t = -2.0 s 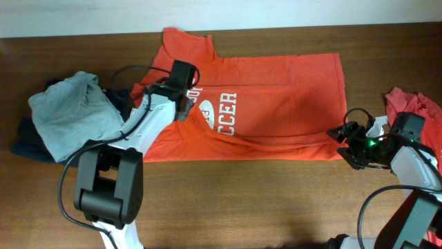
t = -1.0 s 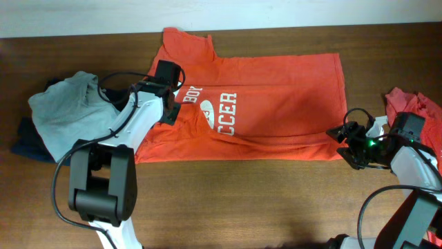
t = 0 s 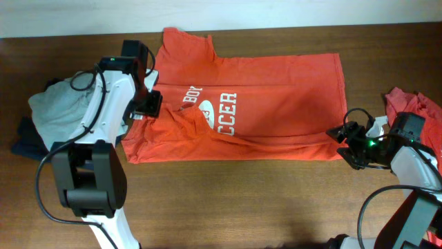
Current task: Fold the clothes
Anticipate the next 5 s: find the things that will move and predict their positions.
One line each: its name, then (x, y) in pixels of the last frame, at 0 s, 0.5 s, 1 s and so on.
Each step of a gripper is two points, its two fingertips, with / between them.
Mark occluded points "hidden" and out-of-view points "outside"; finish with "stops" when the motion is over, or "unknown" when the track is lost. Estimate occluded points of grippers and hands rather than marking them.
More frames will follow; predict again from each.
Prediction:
robot's left gripper: (135, 112)/(155, 115) (153, 140)/(153, 140) (143, 126)/(143, 126) (131, 113)/(148, 115) (128, 112)/(152, 115) (132, 107)/(156, 109) (133, 107)/(157, 110) (133, 109)/(156, 111) (148, 102)/(171, 106) (187, 101)/(201, 112) (173, 93)/(173, 93)
robot's right gripper: (328, 132)/(338, 149) (328, 133)/(338, 150) (328, 133)/(338, 150) (328, 133)/(338, 150) (329, 137)/(341, 152) (322, 136)/(334, 149) (322, 133)/(326, 138) (334, 126)/(334, 126) (333, 122)/(340, 131) (330, 127)/(338, 136) (332, 125)/(341, 135)

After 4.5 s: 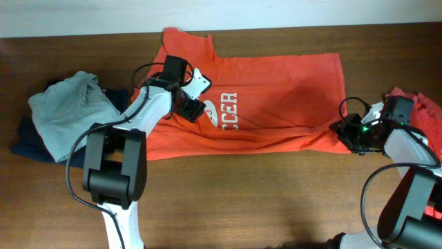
robot's left gripper: (187, 101)/(201, 112) (173, 93)/(173, 93) (196, 107)/(196, 107) (183, 96)/(183, 96) (181, 96)/(181, 96) (181, 97)/(181, 97) (178, 97)/(178, 97) (160, 85)/(180, 91) (132, 137)/(152, 136) (149, 152)/(149, 152) (137, 152)/(137, 152)
robot's right gripper: (330, 127)/(338, 136) (332, 125)/(341, 135) (341, 121)/(341, 121) (341, 105)/(345, 108) (345, 140)/(354, 150) (344, 150)/(344, 150) (362, 155)/(362, 155) (355, 148)/(371, 163) (349, 146)/(365, 162) (351, 147)/(363, 160) (365, 157)/(365, 158)

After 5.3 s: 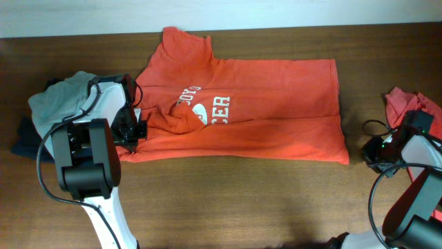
orange soccer T-shirt: (234, 106) (234, 106) (234, 108) (237, 111) (241, 114) (244, 117) (244, 117) (244, 117) (244, 117) (247, 121) (251, 125)
robot's left gripper: (135, 152)/(135, 152) (134, 153)/(134, 153) (134, 153)/(134, 153) (127, 160)/(138, 159) (117, 135)/(133, 134) (147, 40)/(164, 39) (171, 50)/(185, 50) (180, 46)/(190, 47) (184, 49)/(184, 49) (178, 58)/(178, 58) (171, 89)/(171, 89)
robot's right gripper: (363, 158)/(367, 163) (340, 146)/(355, 159) (344, 159)/(344, 159) (361, 165)/(365, 169) (373, 140)/(385, 152) (346, 90)/(359, 98) (336, 98)/(349, 106) (337, 102)/(350, 110) stops

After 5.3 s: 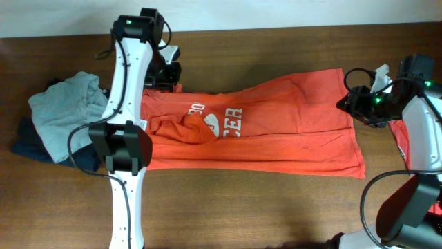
robot's left gripper: (173, 92)/(173, 92) (176, 111)/(184, 111) (165, 108)/(182, 110) (165, 108)/(181, 110) (165, 108)/(181, 110) (166, 108)/(180, 110) (153, 98)/(167, 99) (147, 93)/(163, 94) (148, 89)/(164, 90) stops
robot's right gripper: (337, 105)/(351, 113) (336, 103)/(352, 113) (341, 79)/(358, 86) (337, 68)/(352, 74) (331, 69)/(344, 76) (330, 74)/(332, 76) (340, 79)/(341, 80) (352, 110)/(354, 111) (345, 103)/(359, 109) (337, 121)/(351, 128) (339, 131)/(356, 140)

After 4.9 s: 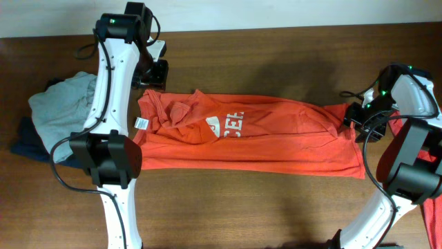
robot's left gripper: (148, 87)/(164, 89) (147, 84)/(166, 86) (147, 83)/(166, 85) (147, 83)/(166, 85) (146, 82)/(166, 85) (145, 84)/(166, 87) (172, 98)/(190, 104) (176, 106)/(191, 112) (172, 112)/(172, 112) (155, 103)/(155, 103) (151, 109)/(155, 111)
robot's right gripper: (338, 132)/(355, 141) (337, 132)/(349, 140) (338, 134)/(351, 142) (342, 132)/(351, 138) (344, 137)/(345, 137) (365, 132)/(365, 132) (365, 132)/(365, 132) (364, 131)/(364, 132) (364, 131)/(364, 131) (363, 132)/(364, 132) (365, 134)/(366, 135)

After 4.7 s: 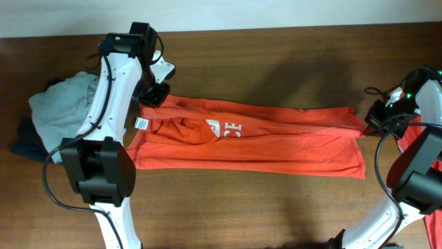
robot's left gripper: (154, 106)/(154, 106) (143, 107)/(161, 116) (152, 95)/(173, 104) (175, 100)/(193, 109) (191, 104)/(202, 112) (182, 111)/(190, 115) (178, 121)/(185, 125) stops
robot's right gripper: (364, 133)/(365, 133) (363, 133)/(368, 138) (353, 124)/(367, 135) (347, 118)/(360, 128) (348, 118)/(362, 129) (348, 111)/(358, 116) (347, 115)/(354, 117) (358, 110)/(360, 111) (364, 109)/(372, 114) (350, 106)/(358, 108) (356, 107)/(361, 109)

